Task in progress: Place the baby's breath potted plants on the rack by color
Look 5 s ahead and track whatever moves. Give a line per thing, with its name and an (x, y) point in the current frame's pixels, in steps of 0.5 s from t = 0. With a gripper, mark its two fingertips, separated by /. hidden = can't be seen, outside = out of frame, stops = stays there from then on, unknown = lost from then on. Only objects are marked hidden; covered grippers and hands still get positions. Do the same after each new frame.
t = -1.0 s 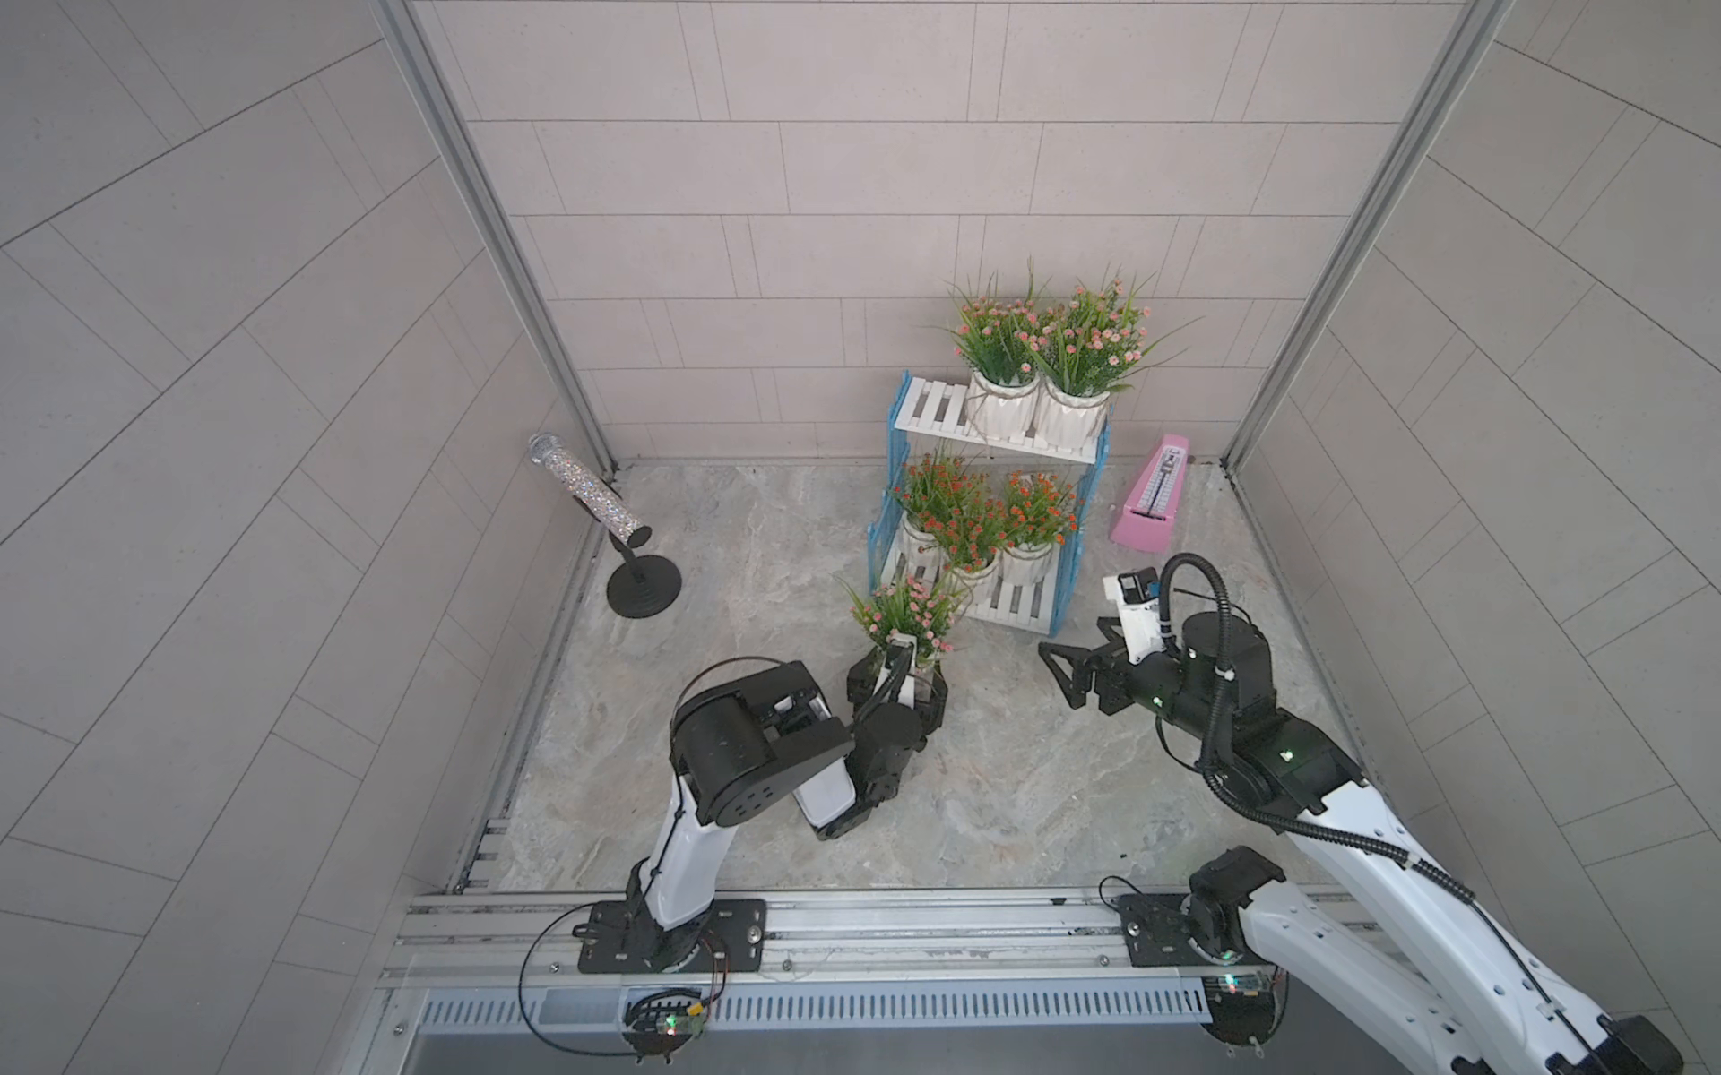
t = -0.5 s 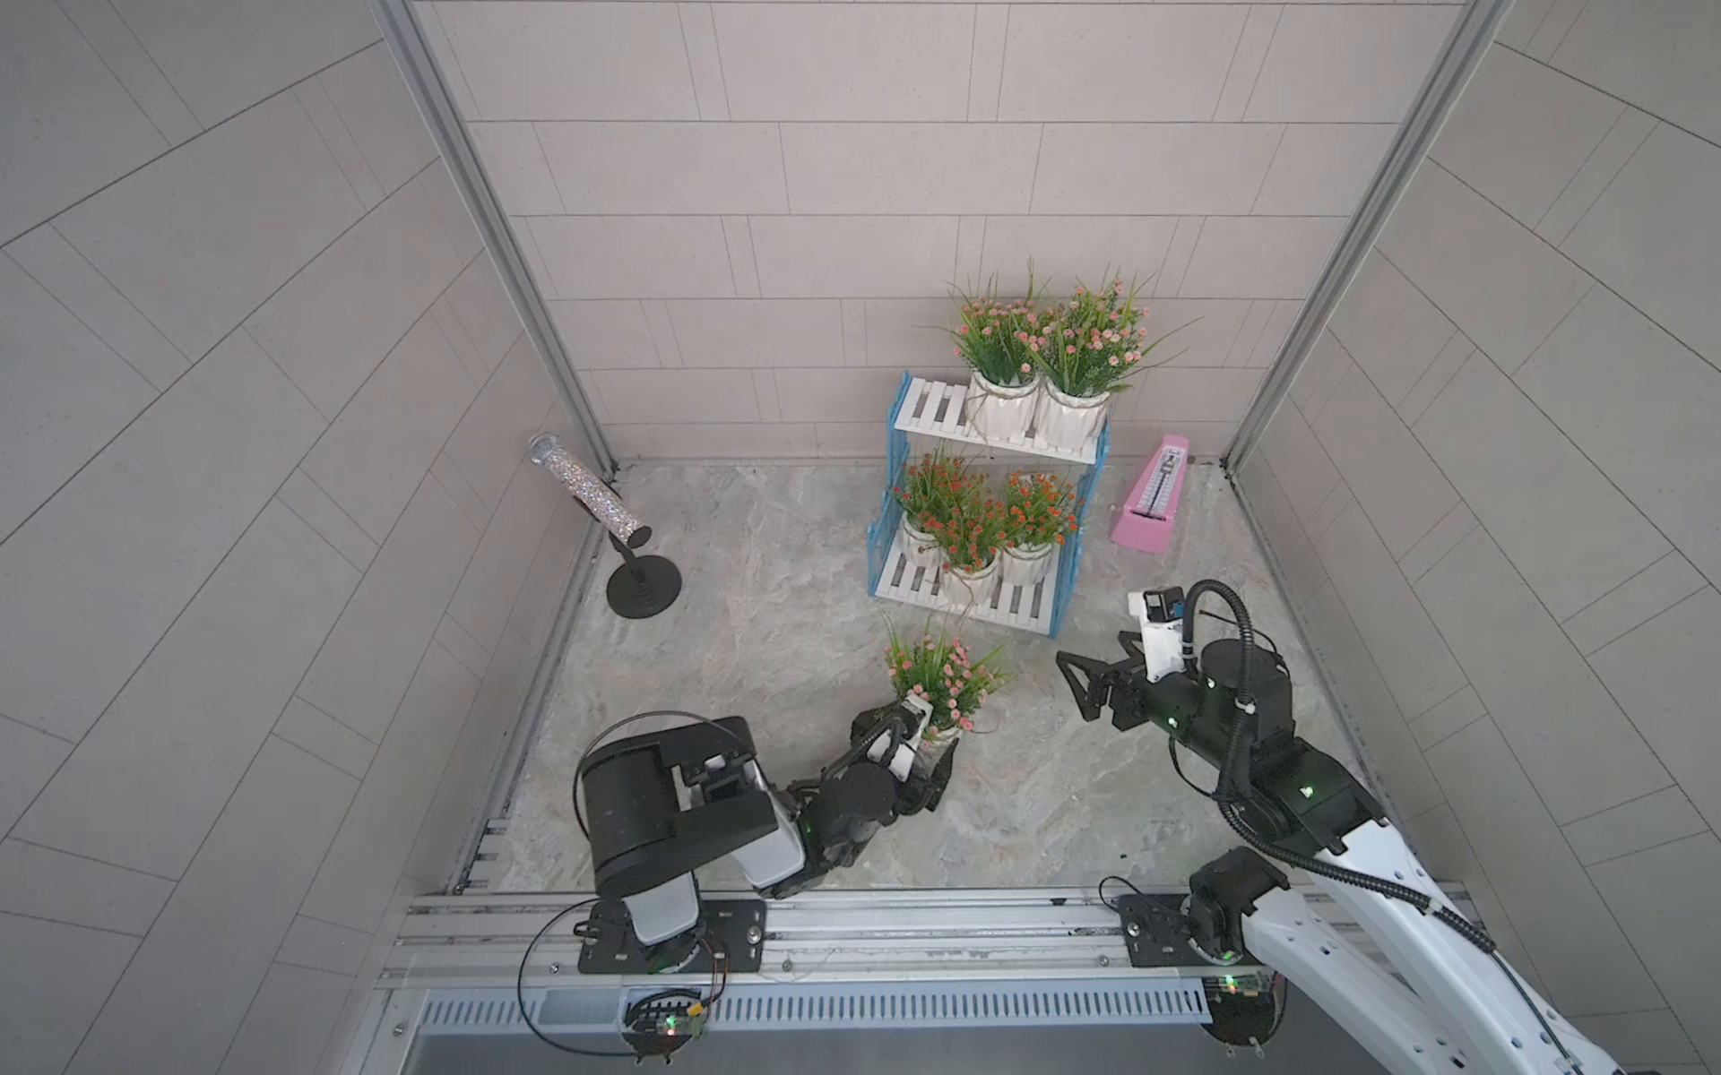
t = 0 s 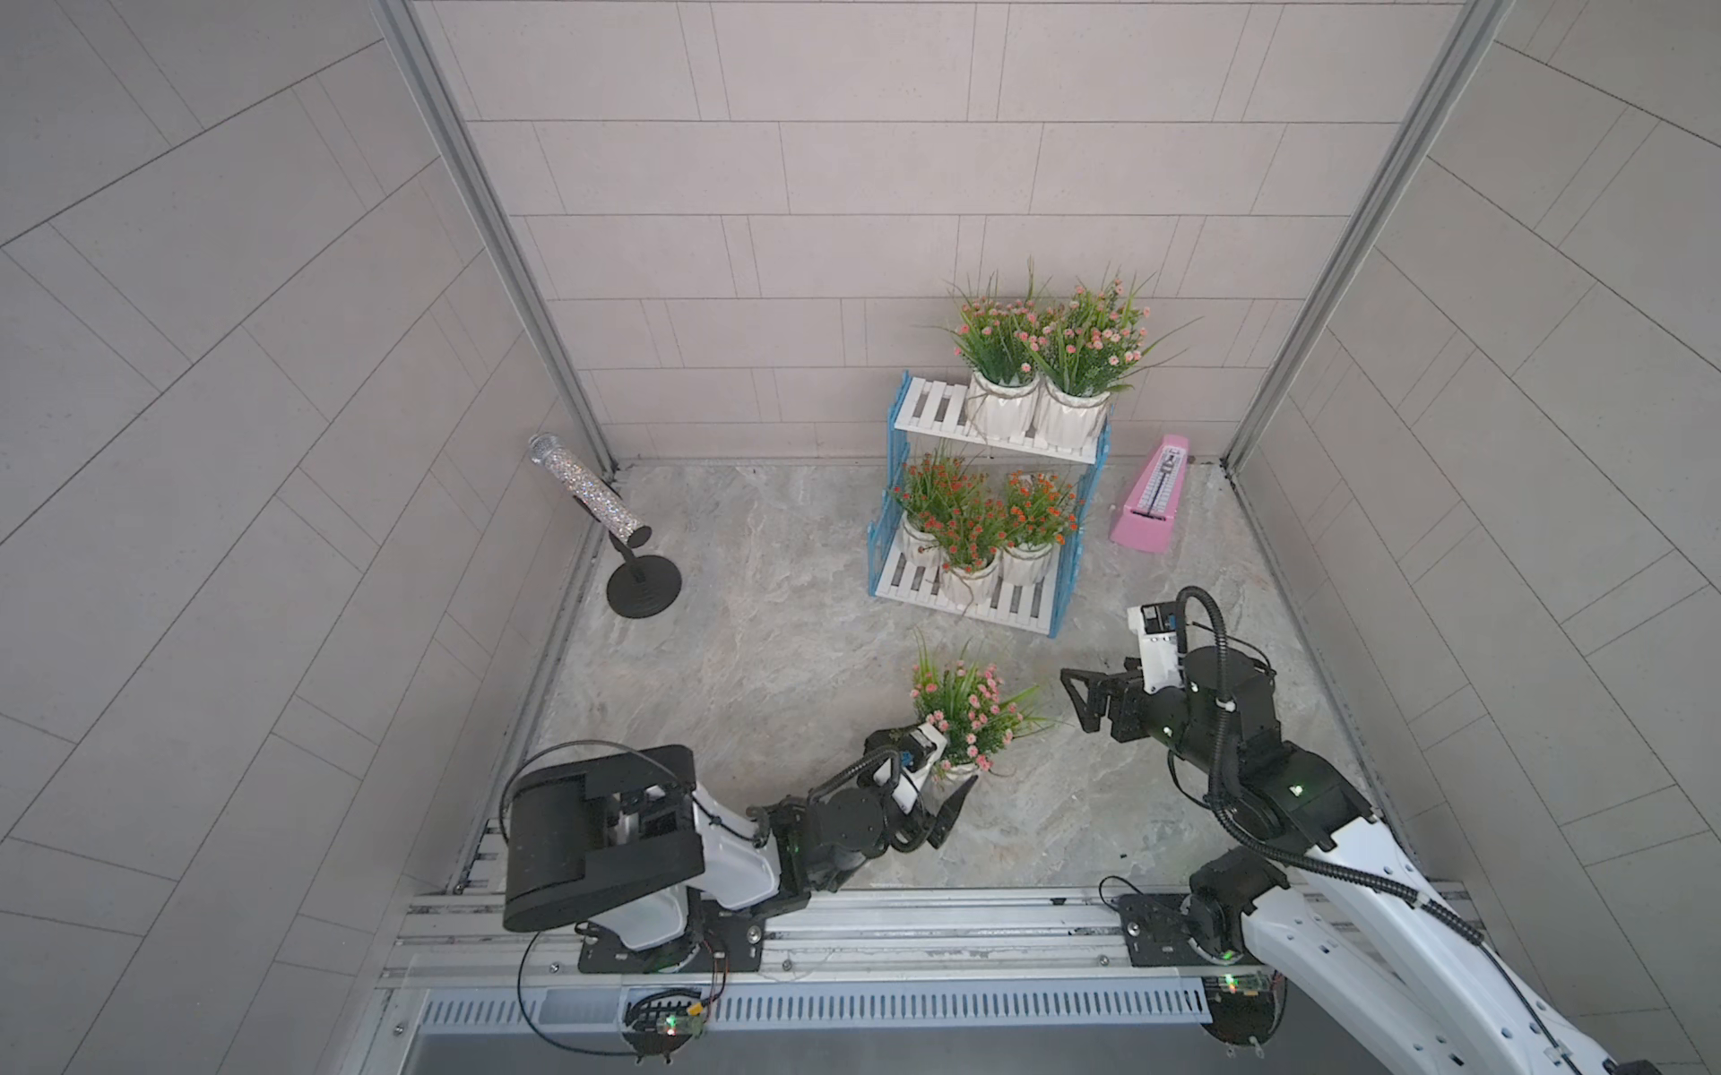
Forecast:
pink baby's breath in white pot: (965, 728) (960, 666) (942, 531) (923, 396) (922, 364) stops
left gripper: (925, 731)/(973, 779) (920, 677)/(979, 715) (908, 554)/(967, 578) (896, 430)/(955, 442) (897, 399)/(955, 407) (898, 382)/(955, 387) stops

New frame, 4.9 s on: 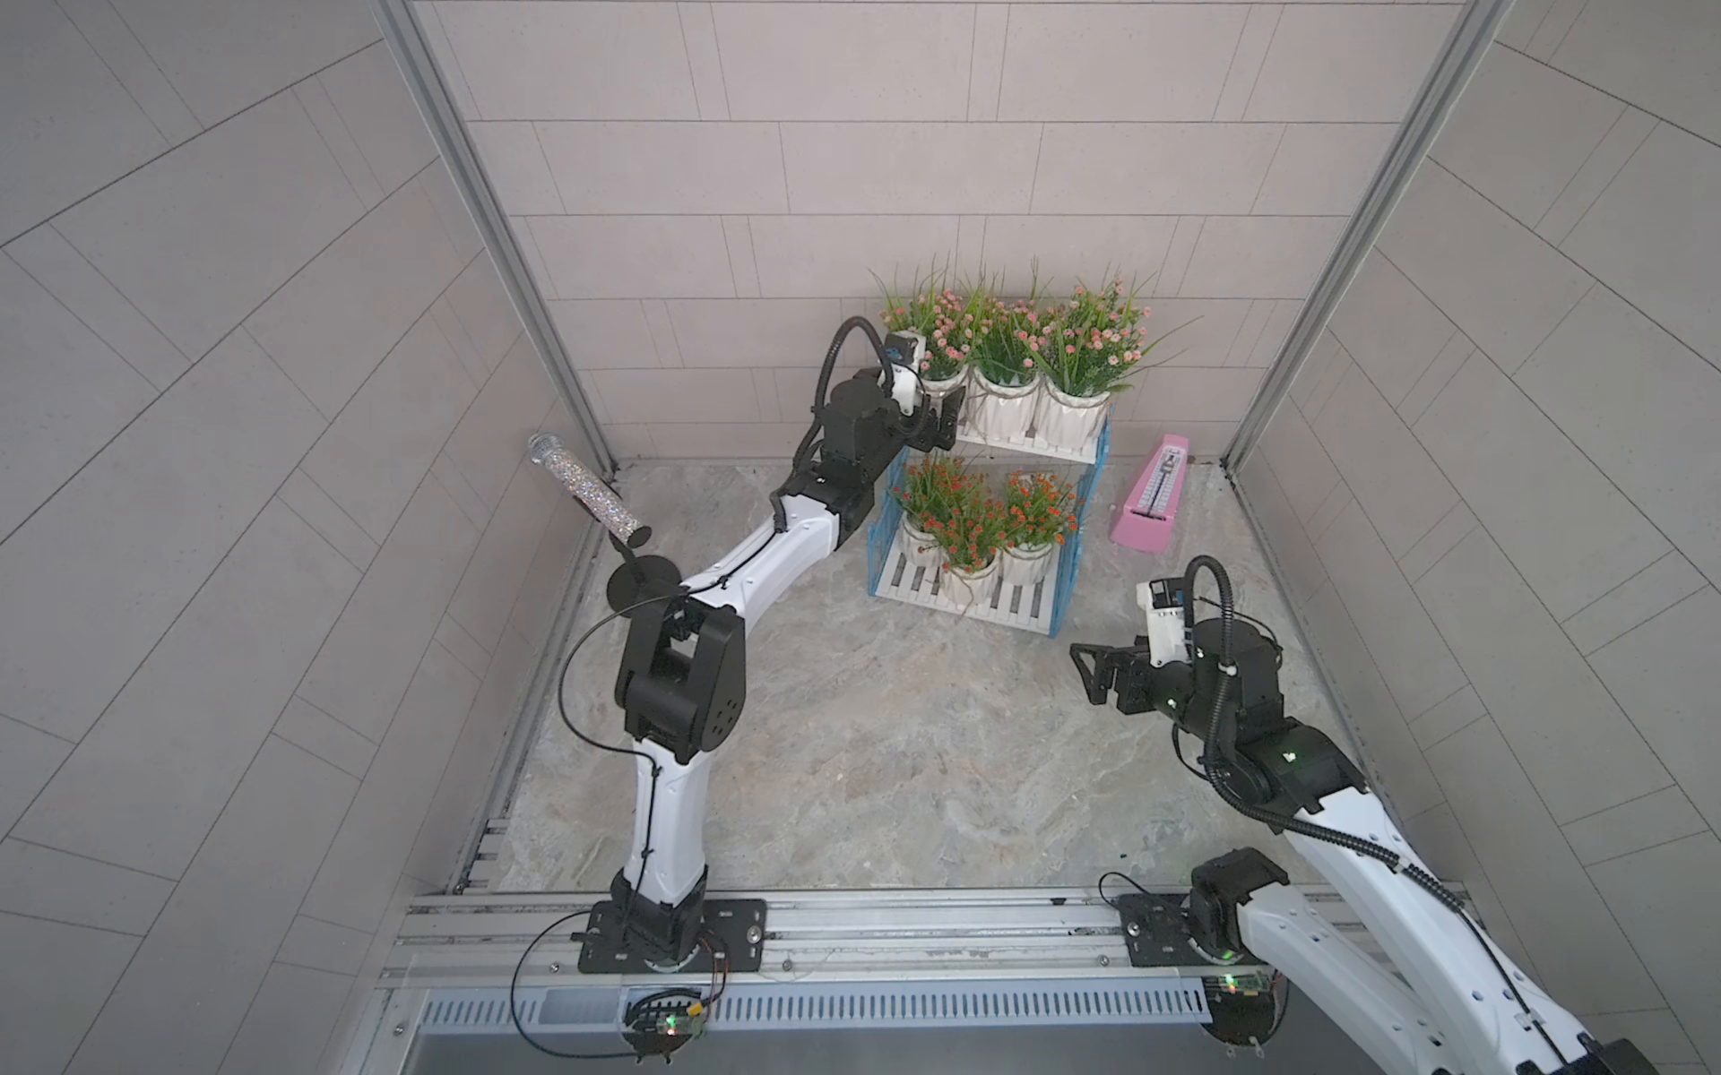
left gripper: (898, 379)/(965, 387) (898, 379)/(965, 387) (895, 376)/(965, 384) (895, 373)/(965, 379) (885, 366)/(958, 374) (875, 358)/(950, 369) (833, 410)/(904, 424) (737, 520)/(783, 535) (685, 589)/(744, 592) (673, 601)/(743, 597) (672, 599)/(742, 594)
right gripper: (1070, 645)/(1124, 640) (1068, 645)/(1122, 640) (1067, 645)/(1121, 640) (1065, 645)/(1119, 640) (1065, 645)/(1119, 640) (1065, 645)/(1119, 640) (1067, 637)/(1120, 631) (1096, 593)/(1143, 589) (1128, 596)/(1171, 591) (1113, 606)/(1164, 603) (1101, 606)/(1159, 605)

